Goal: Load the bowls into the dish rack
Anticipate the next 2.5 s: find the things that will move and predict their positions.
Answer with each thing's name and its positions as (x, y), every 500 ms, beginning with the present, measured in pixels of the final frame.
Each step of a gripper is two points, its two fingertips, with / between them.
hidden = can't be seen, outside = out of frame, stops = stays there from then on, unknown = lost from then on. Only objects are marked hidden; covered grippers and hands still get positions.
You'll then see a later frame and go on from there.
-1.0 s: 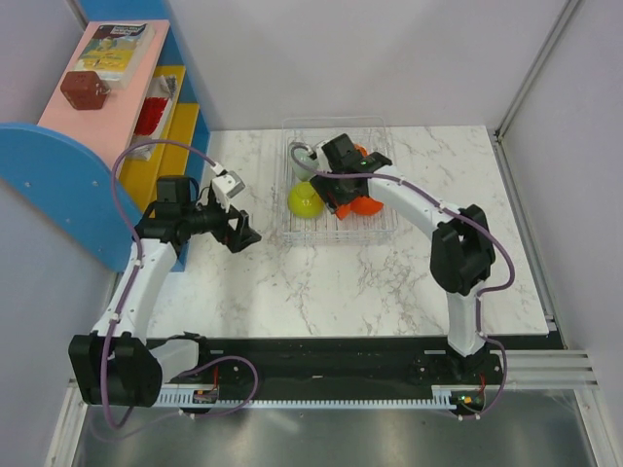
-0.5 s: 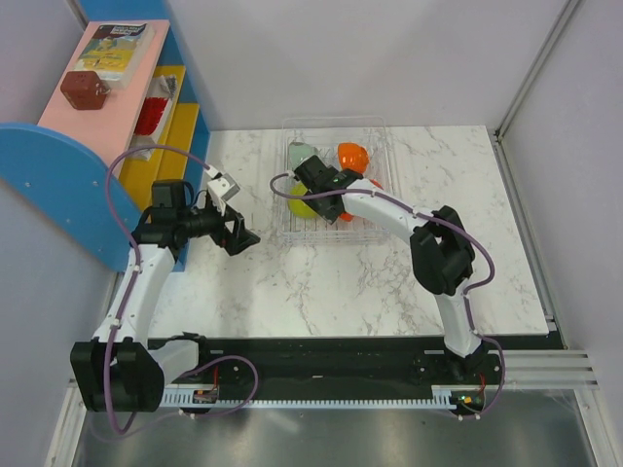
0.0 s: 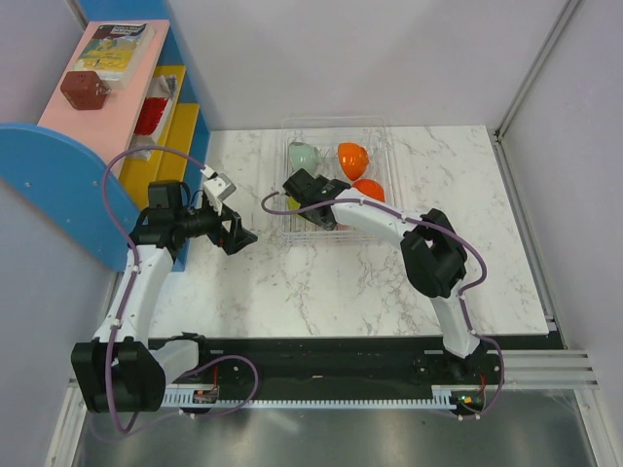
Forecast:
orange bowl: (337, 214) (337, 216) (340, 222) (336, 233) stops
robot's right gripper: (337, 218)/(348, 197) (336, 226)/(350, 197) (334, 235)/(347, 206) (327, 233)/(342, 206) (328, 228)/(345, 202) (415, 176)/(449, 155)

